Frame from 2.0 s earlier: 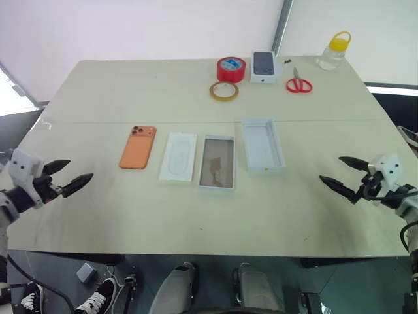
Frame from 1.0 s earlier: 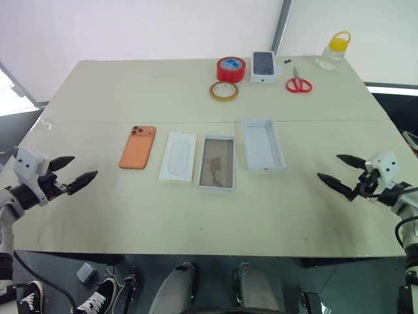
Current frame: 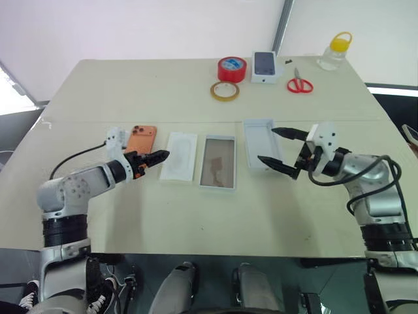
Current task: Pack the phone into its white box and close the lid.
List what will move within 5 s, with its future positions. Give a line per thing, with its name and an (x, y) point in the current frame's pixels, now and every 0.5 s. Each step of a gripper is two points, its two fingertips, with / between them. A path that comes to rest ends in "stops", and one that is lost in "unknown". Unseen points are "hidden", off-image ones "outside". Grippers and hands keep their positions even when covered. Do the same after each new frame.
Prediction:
white insert tray: (180, 156) (181, 157) (184, 157) (174, 136) (180, 138) (184, 136) (195, 146) (206, 153) (203, 154) stops
white box base with brown interior: (218, 163) (218, 163) (219, 163) (218, 163) (220, 161) (210, 158) (208, 158) stops
left gripper: (165, 152)/(170, 153) (175, 155)/(171, 159) (174, 160)/(172, 162) (164, 141)/(162, 143) (170, 142)/(168, 145) (173, 139)/(171, 142) (185, 148)/(184, 151) (196, 154)/(194, 158) (198, 148)/(197, 154) (158, 133)/(178, 142) (145, 141)/(163, 157)
right gripper: (271, 130)/(257, 156) (272, 132)/(257, 157) (272, 132)/(257, 158) (234, 168)/(227, 196) (217, 179)/(215, 191) (206, 181)/(204, 184) (212, 158)/(207, 181) (254, 150)/(244, 171) (245, 145)/(236, 164) (215, 141)/(214, 146) (194, 153)/(194, 155)

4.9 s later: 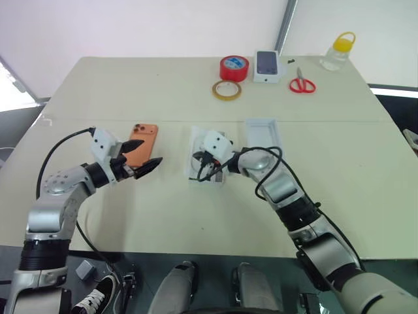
orange phone: (140, 145) (140, 146) (139, 146) (138, 146) (137, 146) (135, 147) (134, 147) (134, 147) (134, 147) (133, 147) (130, 148)
white box lid with orange phone picture: (265, 145) (264, 145) (264, 145) (263, 145) (262, 145) (260, 145) (260, 145) (259, 145) (259, 145) (258, 144) (254, 144)
left gripper: (144, 141)/(163, 158) (146, 140)/(164, 157) (147, 139)/(166, 156) (146, 138)/(166, 154) (146, 137)/(166, 153) (146, 137)/(166, 152) (146, 136)/(166, 152) (146, 136)/(166, 152) (146, 136)/(166, 151) (137, 135)/(152, 148) (116, 132)/(116, 139)
right gripper: (193, 154)/(193, 156) (198, 149)/(197, 152) (202, 145)/(201, 147) (207, 152)/(206, 155) (203, 150)/(202, 152) (201, 151)/(201, 154) (203, 163)/(202, 165) (204, 169)/(203, 172) (201, 154)/(200, 156) (194, 144)/(194, 147) (172, 136)/(172, 138)

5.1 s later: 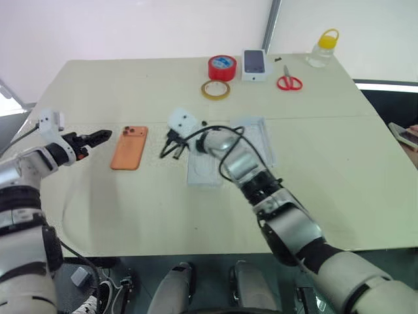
orange phone: (129, 148) (135, 149) (146, 149) (154, 147) (152, 148) (151, 148) (143, 150) (148, 145) (150, 139) (152, 141) (163, 137)
white insert tray: (205, 158) (206, 158) (208, 158) (209, 159) (205, 159) (205, 160) (202, 159) (203, 160) (206, 159) (207, 160) (184, 166)
white box base with brown interior: (205, 159) (206, 159) (208, 160) (209, 160) (205, 160) (205, 161) (202, 160) (203, 161) (206, 160) (207, 162) (184, 167)
left gripper: (112, 132)/(109, 137) (129, 140)/(123, 145) (148, 147)/(139, 152) (158, 150)/(151, 154) (157, 154)/(153, 157) (156, 154)/(152, 158) (149, 154)/(146, 158) (154, 149)/(151, 153) (156, 144)/(153, 148) (159, 146)/(156, 150) (170, 143)/(167, 147)
right gripper: (168, 134)/(167, 137) (158, 147)/(157, 149) (153, 154)/(152, 157) (154, 155)/(153, 157) (154, 157)/(153, 159) (154, 158)/(153, 160) (159, 135)/(161, 140) (195, 158)/(190, 179) (199, 172)/(197, 188) (201, 183)/(201, 186) (178, 188)/(176, 192)

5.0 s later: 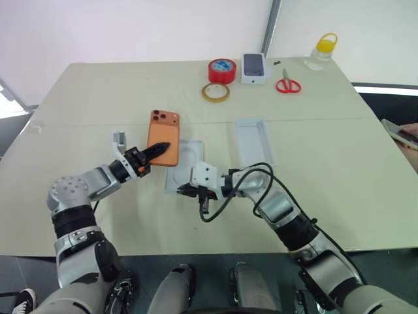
orange phone: (163, 137) (170, 143) (189, 162) (189, 163) (189, 164) (189, 164) (189, 164) (201, 154) (224, 153) (238, 155) (241, 156)
white insert tray: (184, 166) (187, 165) (188, 165) (189, 165) (189, 165) (189, 165) (189, 165) (201, 154) (224, 153) (238, 156) (241, 156)
white box base with brown interior: (184, 167) (187, 166) (188, 166) (189, 166) (189, 166) (189, 166) (189, 166) (201, 155) (224, 155) (238, 157) (241, 158)
white box lid with orange phone picture: (255, 145) (255, 145) (257, 146) (257, 146) (257, 146) (257, 146) (257, 146) (259, 146) (279, 146) (291, 147) (291, 147)
left gripper: (170, 143)/(167, 147) (177, 148)/(174, 152) (189, 155)/(181, 165) (189, 158)/(182, 164) (183, 148)/(177, 154) (165, 150)/(162, 156) (173, 163)/(172, 166) (185, 154)/(185, 158) (208, 152)/(207, 155) (222, 152)/(221, 155) (224, 152)/(223, 156)
right gripper: (178, 188)/(176, 192) (191, 166)/(185, 196) (214, 160)/(206, 185) (212, 154)/(202, 179) (214, 143)/(201, 165) (214, 145)/(211, 150) (209, 159)/(208, 162) (218, 147)/(217, 149) (240, 145)/(240, 149) (255, 151)/(255, 154) (258, 152)/(257, 154)

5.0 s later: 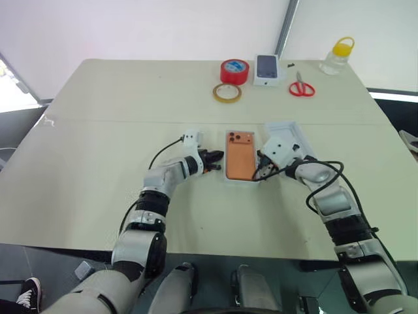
orange phone: (241, 156) (239, 157) (239, 157) (240, 157) (240, 156) (238, 156) (236, 155) (233, 154) (230, 154) stops
white insert tray: (241, 156) (239, 158) (239, 158) (240, 157) (240, 157) (238, 157) (236, 156) (233, 155) (230, 154) stops
white box base with brown interior: (241, 158) (239, 158) (239, 158) (240, 158) (240, 158) (238, 158) (236, 157) (233, 156) (230, 156) stops
white box lid with orange phone picture: (291, 147) (296, 146) (296, 146) (296, 146) (295, 146) (289, 142) (271, 135) (241, 131) (216, 127) (200, 145) (187, 158)
left gripper: (224, 152)/(223, 156) (206, 148)/(203, 151) (183, 138)/(196, 152) (184, 146)/(192, 169) (184, 152)/(191, 177) (184, 151)/(191, 175) (181, 146)/(188, 166) (175, 138)/(180, 148) (166, 126)/(168, 128) (173, 135)/(175, 137) (180, 143)/(182, 145)
right gripper: (258, 152)/(257, 154) (270, 152)/(267, 156) (279, 150)/(268, 159) (274, 142)/(270, 161) (276, 138)/(272, 162) (276, 136)/(277, 158) (262, 130)/(261, 149) (235, 133)/(233, 139) (212, 134)/(209, 130) (196, 150)/(193, 146) (184, 160)/(181, 157)

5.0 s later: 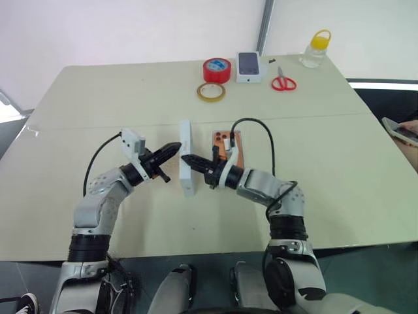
orange phone: (228, 155) (232, 155) (231, 154) (231, 154) (232, 154) (233, 155) (236, 155) hidden hidden hidden hidden
white insert tray: (228, 156) (232, 156) (231, 155) (231, 155) (232, 155) (233, 155) (236, 156) hidden hidden hidden hidden
white box base with brown interior: (228, 157) (232, 157) (231, 156) (231, 156) (232, 156) (233, 156) stops
white box lid with orange phone picture: (187, 158) (191, 148) (206, 151) (212, 150) (212, 150) (215, 150) (225, 148) (237, 150) (240, 152) (238, 152) (236, 150)
left gripper: (180, 143)/(182, 145) (185, 133)/(187, 135) (199, 145)/(199, 147) (207, 141)/(207, 143) (188, 139)/(188, 141) (194, 151)/(195, 154) (206, 150)/(206, 152) (217, 149)/(217, 152) (221, 151)/(221, 153) (219, 153)/(219, 156) (217, 153)/(217, 156)
right gripper: (184, 160)/(181, 157) (189, 150)/(186, 147) (204, 140)/(201, 135) (239, 138)/(237, 134) (242, 141)/(241, 138) (234, 147)/(233, 145) (243, 147)/(242, 145) (255, 150)/(255, 148) (260, 154)/(259, 152) (257, 158)/(256, 156) (254, 155)/(254, 153)

